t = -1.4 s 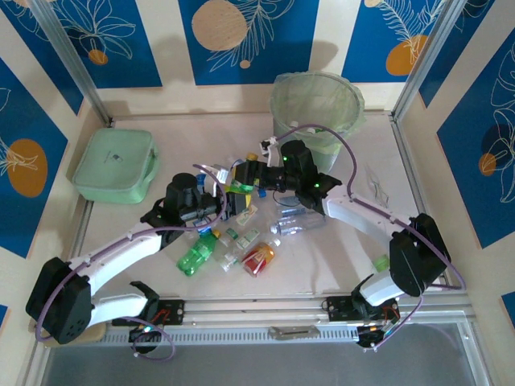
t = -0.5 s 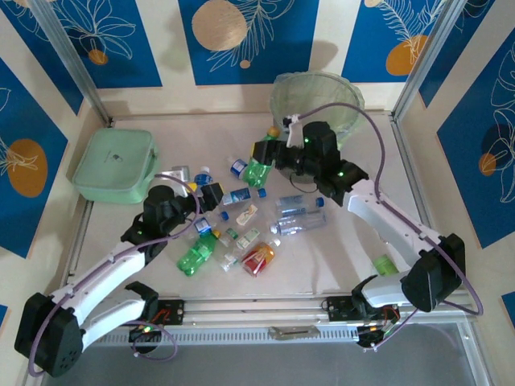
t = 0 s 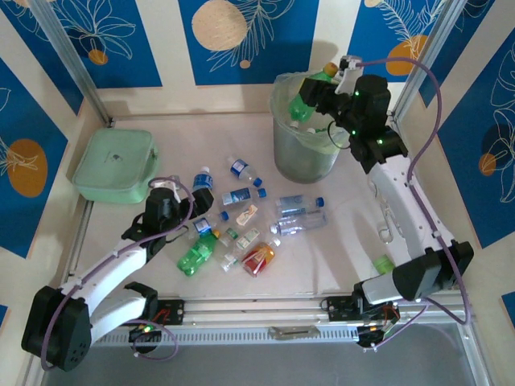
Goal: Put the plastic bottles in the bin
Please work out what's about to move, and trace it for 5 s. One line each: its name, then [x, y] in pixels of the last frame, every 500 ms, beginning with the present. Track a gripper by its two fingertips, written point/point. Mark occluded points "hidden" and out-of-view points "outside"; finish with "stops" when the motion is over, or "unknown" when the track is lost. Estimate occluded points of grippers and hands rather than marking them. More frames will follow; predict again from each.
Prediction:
green bottle with yellow cap: [311, 94] [305, 106] [299, 119] [298, 128] [295, 131] stops
clear unlabelled bottle: [299, 223] [299, 223] [299, 223] [299, 223] [299, 223] [299, 223] [299, 223] [299, 224] [299, 226] [308, 213] [332, 178]
robot's right gripper: [310, 79]/[327, 83] [307, 82]/[324, 85] [293, 88]/[317, 92] [299, 80]/[326, 85] [322, 152]/[346, 164] [314, 204]/[331, 224] [302, 213]/[315, 235] [299, 211]/[311, 231] [301, 213]/[312, 231] [303, 217]/[312, 229] [330, 193]/[337, 206]

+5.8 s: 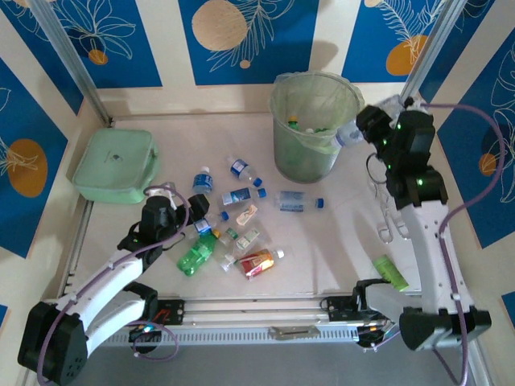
clear unlabelled bottle: [369, 121] [344, 116] [318, 111] [301, 109] [297, 112] [292, 114] stops
blue-label bottle with white cap: [202, 186] [202, 186] [202, 186] [202, 186] [202, 185] [203, 185] [204, 185] [205, 185] [208, 180] [223, 166] [239, 172]
robot's left gripper: [181, 204]/[203, 194] [179, 204]/[200, 194] [177, 207]/[198, 197] [177, 207]/[198, 197] [177, 209]/[199, 199] [182, 195]/[208, 191] [189, 193]/[215, 191] [195, 197]/[212, 197] [195, 194]/[210, 194] [222, 181]/[235, 183] [241, 186]/[252, 189]
robot's right gripper: [372, 111]/[383, 122] [341, 62]/[353, 71] [306, 86]/[319, 93] [303, 79]/[322, 89] [301, 88]/[324, 96] [294, 132]/[320, 139] [283, 163]/[306, 173] [279, 162]/[301, 173] [273, 166]/[295, 177] [248, 165]/[270, 171] [240, 166]/[259, 172]

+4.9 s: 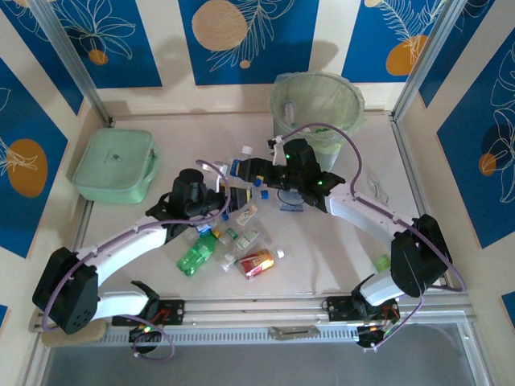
blue-label bottle with white cap: [238, 171] [243, 173] [257, 175] [278, 139] [311, 104] [322, 105] [314, 127] stops
robot's left gripper: [239, 185]/[250, 188] [246, 187]/[257, 191] [226, 182]/[248, 187] [187, 194]/[213, 188] [191, 201]/[217, 194] [194, 201]/[219, 194] [194, 201]/[219, 194] [191, 201]/[217, 195] [180, 215]/[208, 212] [179, 239]/[206, 235] [189, 257]/[216, 256]
robot's right gripper: [241, 166]/[260, 172] [242, 167]/[255, 171] [250, 166]/[263, 170] [269, 126]/[284, 128] [323, 87]/[338, 94] [318, 89]/[333, 96] [310, 77]/[333, 87] [296, 95]/[324, 99] [272, 167]/[297, 171] [264, 166]/[289, 171] [264, 164]/[288, 170]

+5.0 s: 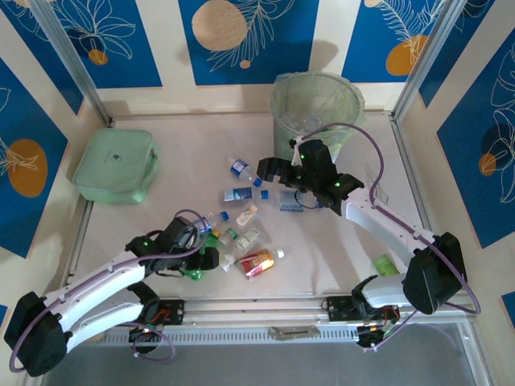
green bottle with yellow cap: [203, 257] [205, 256] [209, 242] [224, 211] [239, 180] [246, 180] [260, 175] [292, 116] [305, 96] [303, 109] [309, 123]
robot's left gripper: [189, 257]/[216, 256] [194, 262]/[213, 266] [199, 255]/[212, 258] [217, 220]/[230, 220] [238, 189]/[249, 189] [246, 189]/[257, 190] [211, 183]/[233, 179] [190, 195]/[212, 186] [197, 197]/[218, 188] stops
robot's right gripper: [264, 164]/[288, 170] [264, 163]/[289, 170] [264, 163]/[288, 170] [247, 165]/[268, 170] [236, 172]/[253, 176] [236, 175]/[248, 178] [250, 167]/[263, 171] [278, 111]/[293, 113] [302, 82]/[318, 85] [294, 92]/[315, 96] [299, 81]/[326, 87]

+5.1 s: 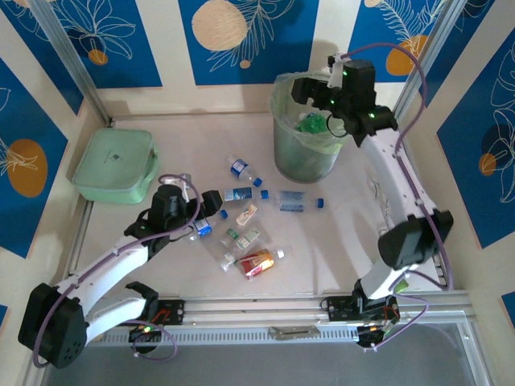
Pepsi bottle with blue cap: [205, 226] [205, 226] [205, 225] [203, 225] [202, 224] [202, 217] [215, 190] [235, 180] [243, 181] [245, 181] [273, 152]
robot's left gripper: [195, 198]/[217, 191] [188, 198]/[213, 193] [186, 216]/[212, 213] [189, 229]/[216, 228] [194, 229]/[214, 231] [195, 227]/[210, 228] [209, 192]/[222, 193] [233, 187]/[244, 189] [235, 187]/[246, 190] [226, 183]/[246, 188] [195, 194]/[218, 188]
robot's right gripper: [302, 84]/[330, 90] [287, 137]/[313, 140] [277, 146]/[302, 150] [274, 143]/[299, 146] [274, 144]/[299, 148] [272, 147]/[296, 152] [244, 162]/[266, 166] [228, 166]/[246, 169] [229, 170]/[241, 172] [232, 169]/[243, 171] [253, 159]/[265, 161]

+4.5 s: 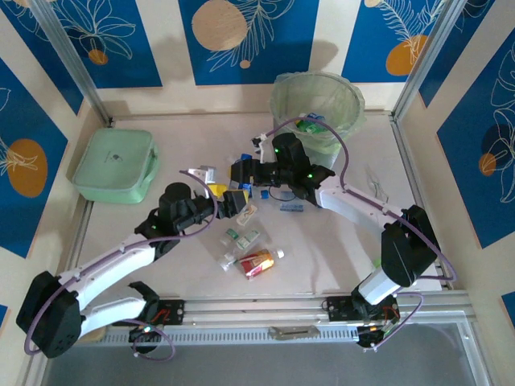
Pepsi bottle with blue cap: [245, 181] [273, 152] [302, 123] [320, 100] [320, 107] [306, 118] [299, 116] stops
clear bottle with pale blue label: [298, 202] [298, 202] [298, 202] [298, 202] [298, 202] [298, 202] [298, 202] [298, 202] [298, 202] [298, 202] [296, 212]
robot's left gripper: [227, 183]/[246, 188] [195, 194]/[219, 188] [200, 202]/[224, 195] [202, 203]/[225, 195] [198, 203]/[221, 195] [195, 203]/[218, 195] [197, 205]/[220, 196] [192, 197]/[215, 188] [189, 199]/[212, 189] stops
robot's right gripper: [231, 169]/[243, 171] [253, 159]/[265, 162] [285, 115]/[299, 116] [327, 78]/[342, 83] [313, 83]/[329, 88] [314, 71]/[338, 78] [293, 134]/[317, 133] [266, 188]/[290, 183] [277, 189]/[302, 184] [278, 190]/[304, 184] [279, 204]/[305, 197]

